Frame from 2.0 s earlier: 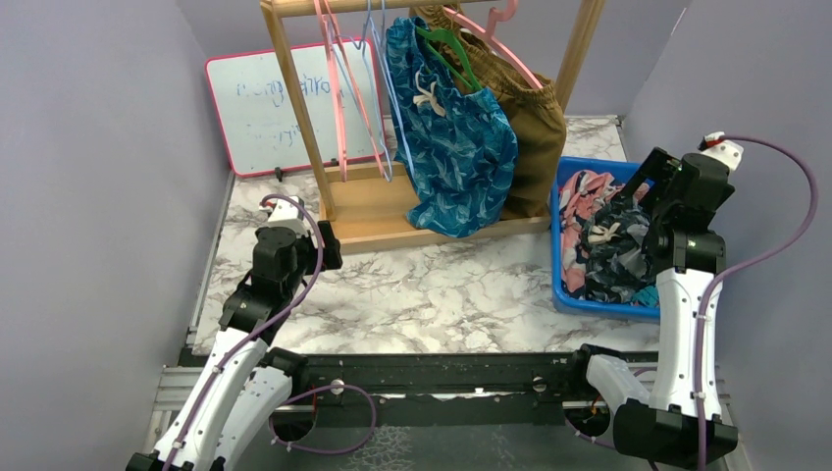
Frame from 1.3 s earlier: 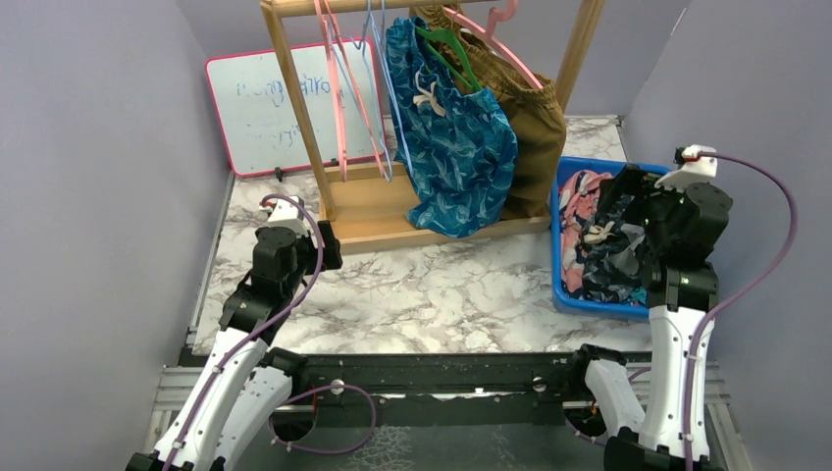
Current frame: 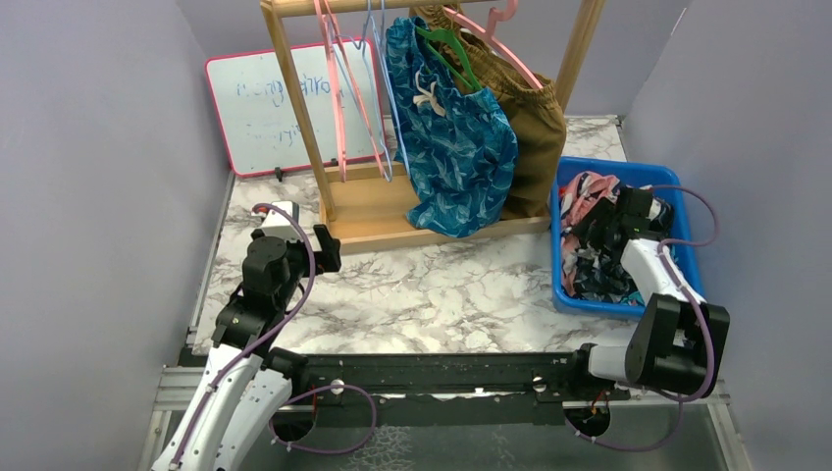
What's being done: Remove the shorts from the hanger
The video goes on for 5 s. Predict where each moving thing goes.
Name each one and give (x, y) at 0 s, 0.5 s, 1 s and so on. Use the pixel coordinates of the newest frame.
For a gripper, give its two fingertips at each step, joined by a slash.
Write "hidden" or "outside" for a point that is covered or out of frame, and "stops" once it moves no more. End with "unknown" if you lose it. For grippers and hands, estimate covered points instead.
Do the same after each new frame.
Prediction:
blue patterned shorts: (451, 137) (451, 137) (451, 137) (451, 137) (451, 137) (451, 137) (451, 137) (443, 134) (435, 131) stops
green hanger: (446, 62) (446, 62) (446, 62) (446, 62) (446, 62) (446, 62) (446, 62) (437, 60) (425, 60) (422, 58) (432, 47)
robot's right gripper: (580, 232)/(607, 255) (602, 197)/(633, 222) (564, 189)/(592, 193) (545, 221)/(560, 202) (544, 219)/(555, 207) (495, 233)/(510, 226) (490, 202)/(512, 194) (486, 152)/(505, 145) (471, 121)/(482, 115) (451, 120)/(456, 116) (462, 108)/(462, 108)

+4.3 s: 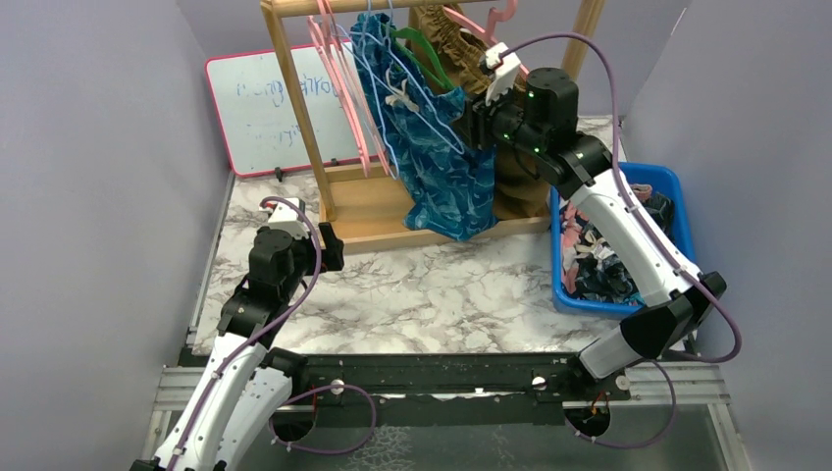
blue patterned shorts: (430, 130) (433, 130) (440, 130) (447, 168) (442, 221) (421, 238) (404, 252) (401, 255) stops
green hanger: (419, 60) (426, 55) (448, 50) (462, 114) (443, 209) (415, 244) (390, 273) (380, 277) (374, 276) stops
robot's left gripper: (301, 243)/(340, 241) (302, 243)/(341, 242) (303, 243)/(342, 242) (303, 243)/(342, 242) (300, 241)/(339, 240) (315, 229)/(352, 237) (356, 241)/(380, 253) (371, 246)/(382, 250) (376, 248)/(381, 250) (376, 251)/(376, 251) (374, 252)/(374, 252)
robot's right gripper: (449, 124)/(463, 115) (461, 119)/(462, 119) (467, 108)/(468, 108) (492, 181)/(492, 180) (484, 267)/(485, 267) (473, 299)/(473, 298) (446, 313)/(446, 313) (433, 321)/(433, 320) (428, 316)/(428, 315) (423, 311)/(429, 300) (415, 291)/(423, 278)

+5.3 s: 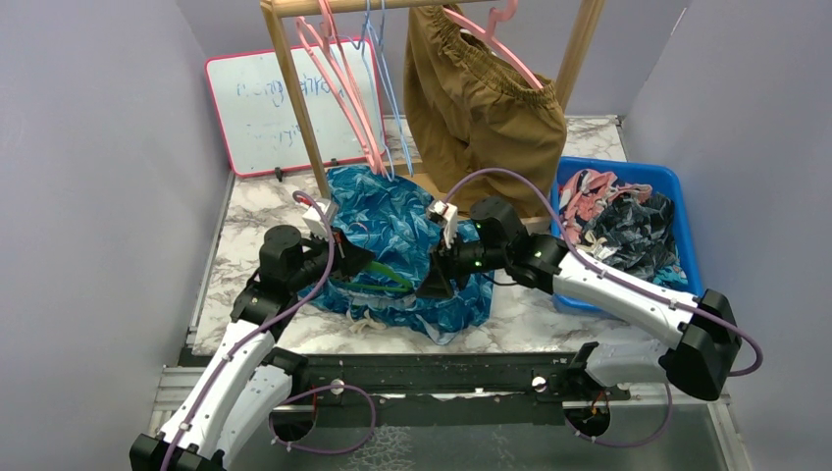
green hanger: (369, 276) (370, 277) (372, 269) (373, 268) (367, 268) (365, 262) (367, 270) (378, 280) (388, 279) (396, 272) (426, 253)
robot's left gripper: (374, 252)/(374, 252) (373, 254)/(373, 254) (361, 245)/(361, 245) (346, 243)/(346, 243) (339, 247)/(339, 247) (327, 242)/(327, 242) (336, 243)/(336, 243) (361, 245)/(361, 245) (364, 245)/(367, 246) (349, 242)/(374, 248) (328, 240)/(361, 242)
robot's right gripper: (416, 294)/(423, 282) (423, 288)/(423, 287) (456, 268)/(457, 268) (467, 269)/(467, 269) (455, 279)/(455, 279) (465, 276)/(465, 276) (462, 273)/(477, 265) (448, 301)/(462, 282) (445, 296)/(445, 296) (452, 289)/(452, 289) (485, 274)/(486, 274)

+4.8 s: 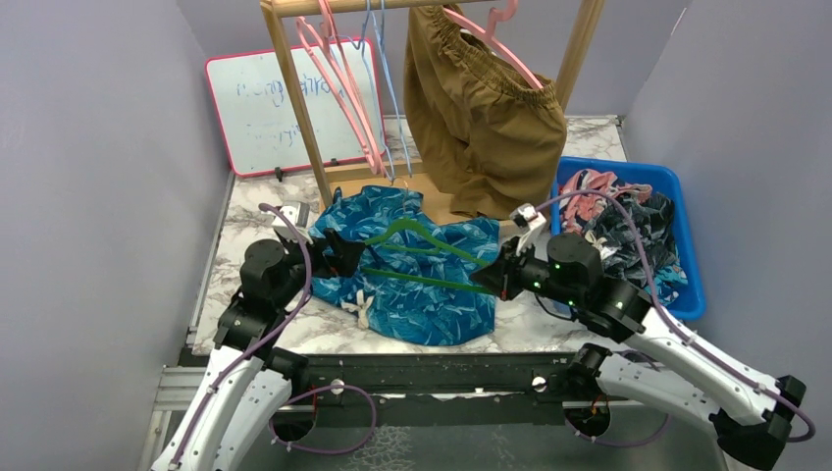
green hanger: (415, 258) (444, 246) (465, 231) (467, 222) (451, 230) (450, 240) (453, 226) (463, 189) (454, 130) (432, 86) (415, 77)
robot's right gripper: (473, 273)/(473, 273) (502, 268)/(502, 268) (523, 254)/(523, 254) (508, 207)/(508, 207) (488, 259)/(488, 259) (485, 287)/(485, 287) (494, 265)/(494, 265) (502, 240)/(502, 240) (501, 190)/(502, 189) (476, 146)/(476, 145) (446, 135)/(446, 135)

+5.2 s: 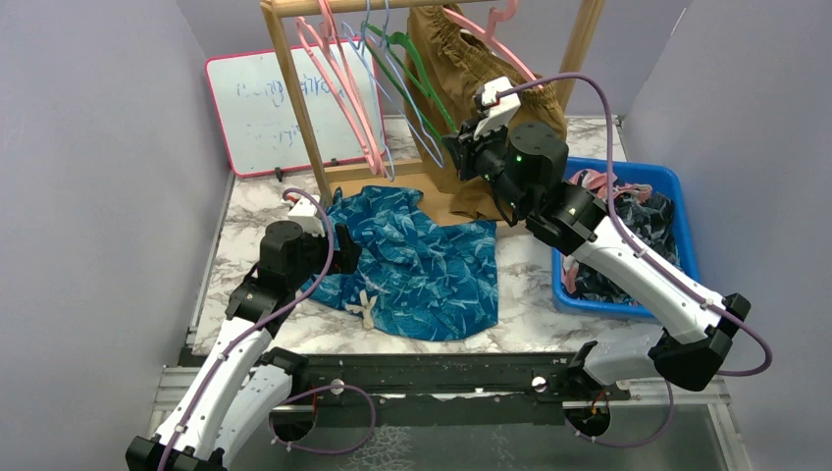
blue patterned shorts: (407, 265) (407, 265) (407, 265) (407, 265) (407, 265) (410, 267) (413, 268) (431, 277) (454, 286) (456, 301) (455, 305)
robot's left gripper: (327, 244)/(360, 247) (327, 244)/(360, 247) (326, 243)/(360, 246) (313, 240)/(350, 241) (292, 239)/(332, 234) stops
robot's right gripper: (443, 137)/(444, 137) (434, 135)/(446, 130) (446, 190)/(479, 177) (413, 266)/(433, 246) (377, 299)/(396, 269) (383, 295)/(391, 284) (407, 286)/(409, 283) (445, 261)/(446, 257) (461, 243)/(463, 240) (428, 278)/(438, 272) (424, 306)/(455, 288)

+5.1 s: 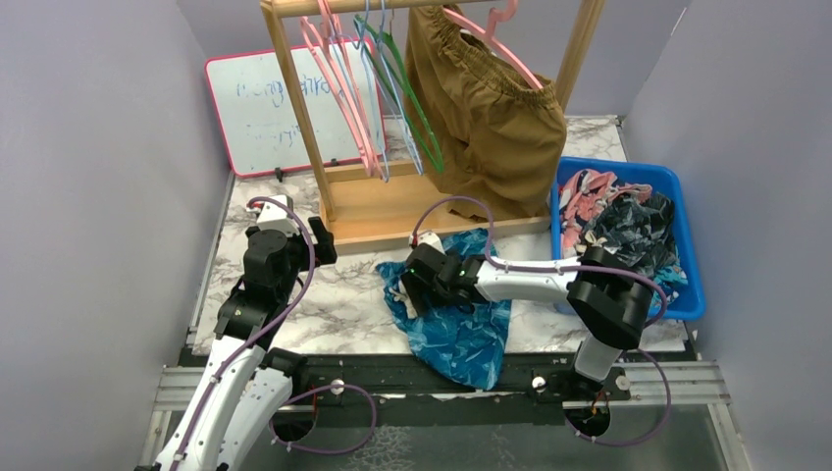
blue patterned shorts: (455, 306) (450, 315) (484, 294) (524, 249) (568, 225) (565, 216) (576, 226) (595, 240) (601, 245) (604, 246) (608, 245)
robot's right gripper: (419, 306)/(451, 289) (431, 296)/(432, 296) (467, 269)/(468, 269) (533, 227)/(535, 227) (577, 202)/(579, 202) (582, 195)/(585, 195) (625, 186)/(627, 187) (643, 190)/(645, 191) (606, 232)/(628, 242) (600, 188)/(636, 204) (559, 231)/(581, 241)

